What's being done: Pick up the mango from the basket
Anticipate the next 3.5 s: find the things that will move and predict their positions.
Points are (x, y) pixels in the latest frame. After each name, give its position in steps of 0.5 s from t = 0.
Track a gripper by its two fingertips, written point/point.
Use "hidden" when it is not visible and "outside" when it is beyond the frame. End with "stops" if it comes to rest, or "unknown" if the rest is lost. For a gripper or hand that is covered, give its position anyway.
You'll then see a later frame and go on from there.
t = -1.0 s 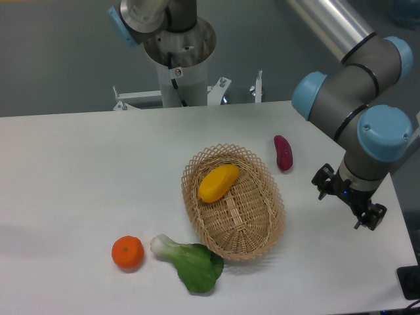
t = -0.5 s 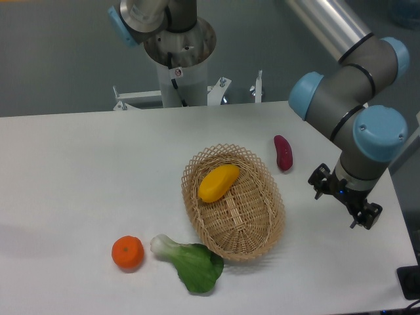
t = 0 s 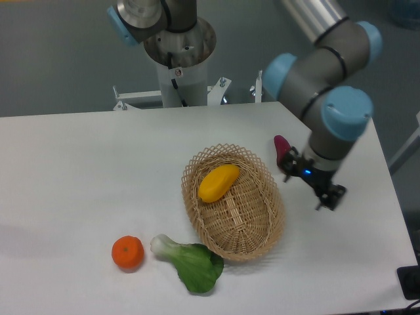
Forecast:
yellow mango: (219, 183) (219, 183) (218, 183) (217, 186) (218, 192) (231, 198) (276, 213) (311, 226)
oval wicker basket: (233, 202) (233, 202) (233, 203) (235, 206) (236, 209) stops
gripper: (318, 203)/(288, 178) (262, 195)/(236, 171) (241, 187)/(218, 163) (241, 192)/(217, 169) (238, 193)/(221, 178) (243, 193)/(233, 184) (294, 207)/(280, 198) (329, 221)/(314, 212)

